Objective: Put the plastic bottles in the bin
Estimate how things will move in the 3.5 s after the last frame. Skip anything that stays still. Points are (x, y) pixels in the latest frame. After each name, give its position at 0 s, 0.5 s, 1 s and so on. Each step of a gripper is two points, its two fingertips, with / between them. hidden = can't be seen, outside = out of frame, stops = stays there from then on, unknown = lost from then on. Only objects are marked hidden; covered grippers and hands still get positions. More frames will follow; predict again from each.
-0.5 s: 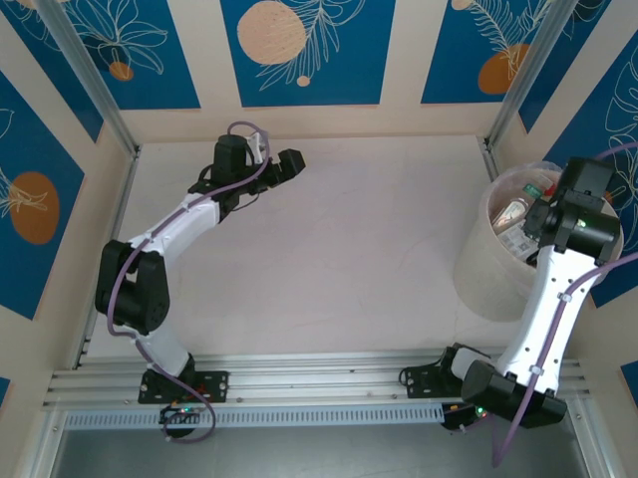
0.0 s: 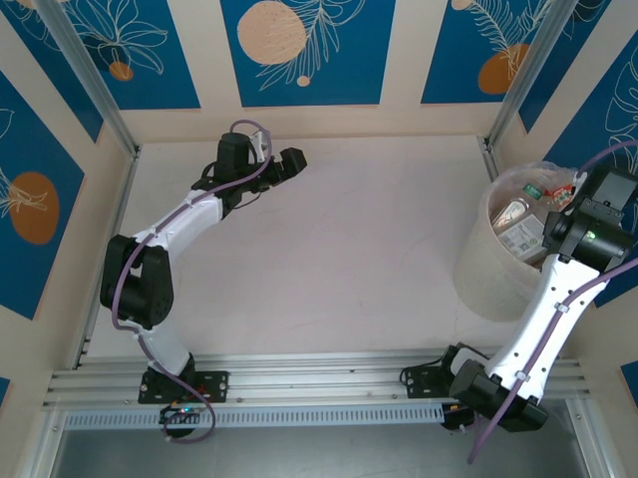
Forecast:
plastic bottle with orange label: (572, 207) (569, 232) (567, 257) (568, 261) stops
robot's left gripper: (284, 174)/(306, 161) (284, 176)/(306, 163) (282, 183)/(304, 170) (265, 183)/(290, 172) (188, 203)/(221, 188) (147, 230)/(182, 213) (174, 235)/(209, 231) (183, 232)/(218, 231)
robot's right gripper: (567, 235)/(598, 240) (567, 216)/(615, 232) (534, 211)/(572, 240) (516, 179)/(561, 203) (401, 179)/(433, 175) (380, 203)/(409, 194) (384, 229)/(412, 223) (394, 232)/(423, 226)

